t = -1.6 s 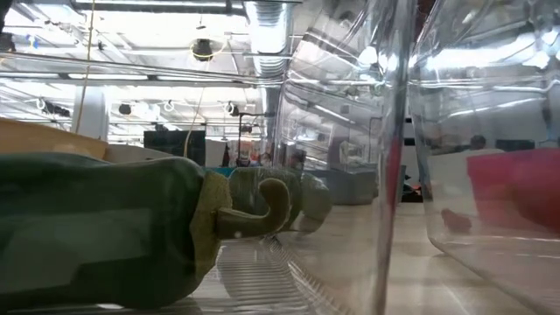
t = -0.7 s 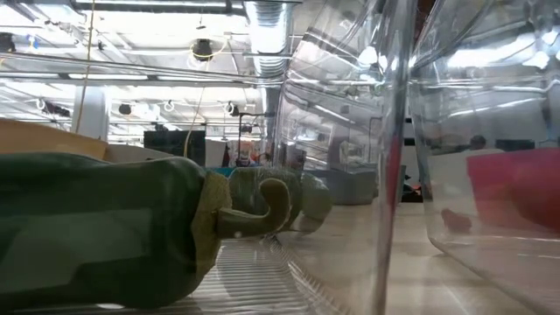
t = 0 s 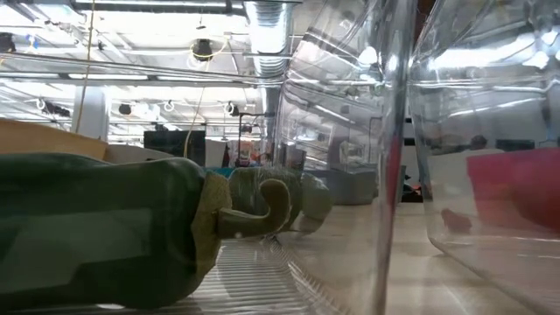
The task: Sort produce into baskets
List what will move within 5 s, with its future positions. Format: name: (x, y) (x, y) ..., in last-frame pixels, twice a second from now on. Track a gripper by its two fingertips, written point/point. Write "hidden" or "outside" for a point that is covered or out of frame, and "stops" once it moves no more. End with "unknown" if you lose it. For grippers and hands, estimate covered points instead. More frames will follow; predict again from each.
red chili pepper: (456, 220) (456, 220) (456, 220) (457, 220) (437, 220) (427, 199) hidden hidden hidden hidden hidden
robot's left gripper: outside outside outside outside outside outside outside outside outside (247, 22)/(239, 11) (262, 54)/(252, 41)
robot's right gripper: (430, 61)/(403, 81) (457, 116)/(415, 128) (500, 208)/(440, 207) (499, 228)/(441, 225) (475, 227)/(461, 227) (482, 219)/(478, 219) (440, 128)/(438, 129) (330, 23)/(328, 24) outside outside outside

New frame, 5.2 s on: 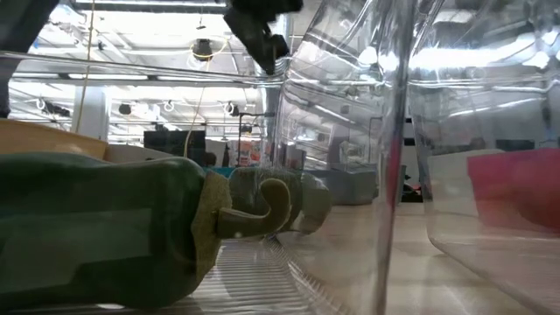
small green pepper: hidden hidden hidden hidden hidden hidden hidden (259, 95) (238, 18) hidden hidden
robot's left gripper: (269, 71)/(260, 58) (275, 128)/(270, 121) (279, 160)/(273, 157) (280, 181)/(275, 180) (284, 197)/(280, 199) (271, 211)/(268, 213) (272, 199)/(271, 199) (263, 104)/(263, 103) outside outside outside
robot's right gripper: outside outside outside outside/(435, 3) outside/(436, 3) outside/(436, 3) outside/(436, 2) outside/(436, 1) outside outside outside

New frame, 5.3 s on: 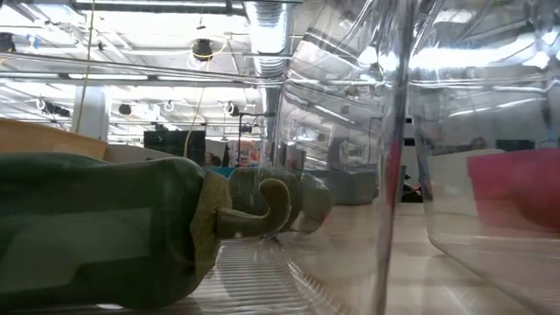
robot's left gripper: outside (278, 42)/outside (299, 137)/(304, 135) (289, 185)/(294, 191) (282, 205)/(284, 211) (283, 209)/(284, 210) (293, 176)/(294, 176) (278, 87)/(278, 85) outside outside outside
robot's right gripper: outside outside outside (459, 5)/(449, 16) (465, 52)/(458, 61) (472, 64)/(465, 72) (476, 83)/(468, 91) (465, 92)/(458, 98) (448, 94)/(445, 99) stops

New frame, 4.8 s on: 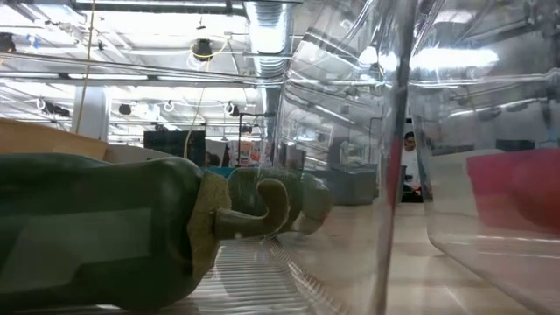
long green pepper with curved stem: (114, 229) (114, 229) (114, 229) (114, 229) (114, 229) (114, 229) (114, 229) (103, 232) (101, 233) stops
robot's left gripper: outside outside (292, 72)/(304, 42) (321, 85)/(340, 56) (287, 131)/(296, 86) (312, 147)/(319, 93) (306, 147)/(277, 98) (297, 167)/(223, 128) (299, 188)/(208, 154) (312, 184)/(216, 154) (306, 180)/(196, 152)

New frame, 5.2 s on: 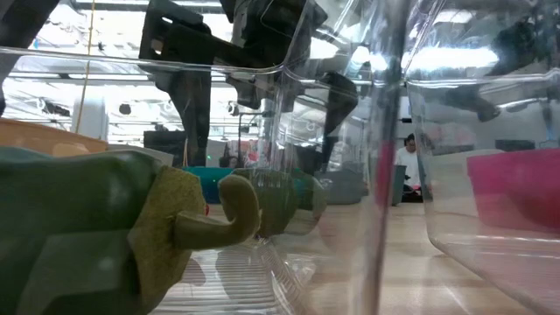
green bell pepper: (275, 202) (262, 203) (266, 203) (267, 203) (267, 203) (270, 202) (274, 172) (278, 120) (277, 14) hidden hidden
robot's left gripper: (311, 179)/(199, 153) (303, 195)/(185, 178) (316, 190)/(196, 175) (315, 209)/(193, 199) (316, 221)/(196, 211) (308, 207)/(219, 190) (301, 205)/(233, 191) (319, 138)/(263, 116) (365, 52)/(311, 30) outside outside

